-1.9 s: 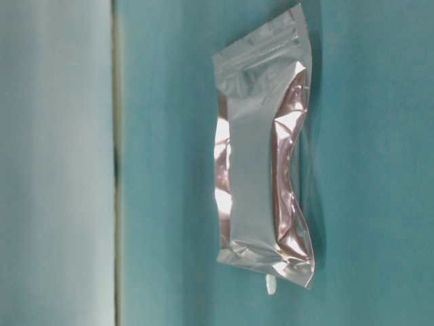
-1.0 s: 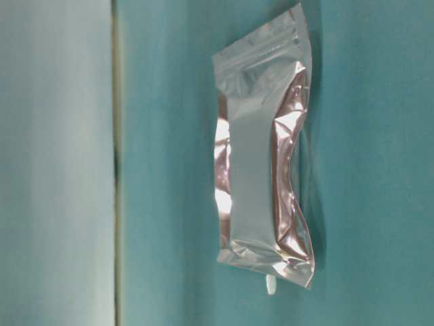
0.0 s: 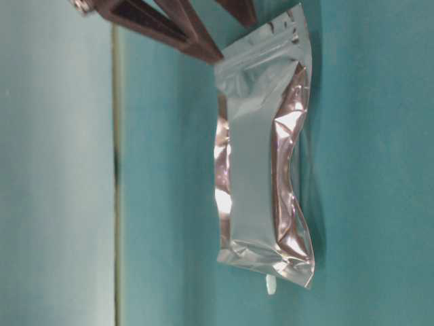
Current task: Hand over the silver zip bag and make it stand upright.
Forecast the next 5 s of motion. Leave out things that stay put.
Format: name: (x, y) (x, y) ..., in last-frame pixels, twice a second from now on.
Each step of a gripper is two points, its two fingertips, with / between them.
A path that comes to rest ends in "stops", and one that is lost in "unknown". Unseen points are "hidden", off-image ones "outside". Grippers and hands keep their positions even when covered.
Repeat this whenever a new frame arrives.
silver zip bag: (263, 153) (264, 154) (263, 162) (253, 160) (224, 153) (132, 131) (113, 148) (106, 152) (131, 148) (134, 149) (135, 151)
left gripper: (219, 59)/(251, 22) (237, 90)/(259, 57) (262, 97)/(267, 89) (253, 95)/(255, 91) (191, 96)/(193, 92) (71, 118)/(71, 114) (35, 148)/(35, 145) (44, 156)/(44, 153) (81, 153)/(81, 151) (90, 153)/(90, 152) (91, 157)/(90, 156)

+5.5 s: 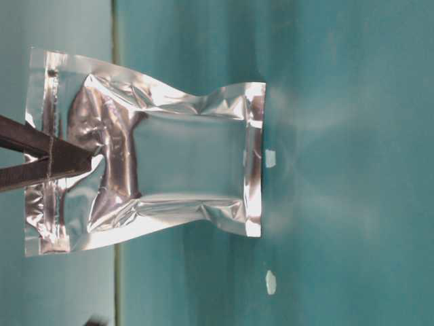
left gripper: (92, 162)/(91, 160) (92, 162)/(91, 160) (93, 162)/(92, 160) (93, 162)/(93, 160) (94, 162)/(93, 161) (96, 162)/(94, 161) (54, 158)/(56, 152) (11, 153)/(17, 142) outside outside outside
right gripper: (99, 325)/(96, 320) (151, 260)/(139, 254) (203, 194)/(182, 188) (234, 152)/(210, 147) (231, 150)/(214, 147) (228, 148)/(218, 147) stops

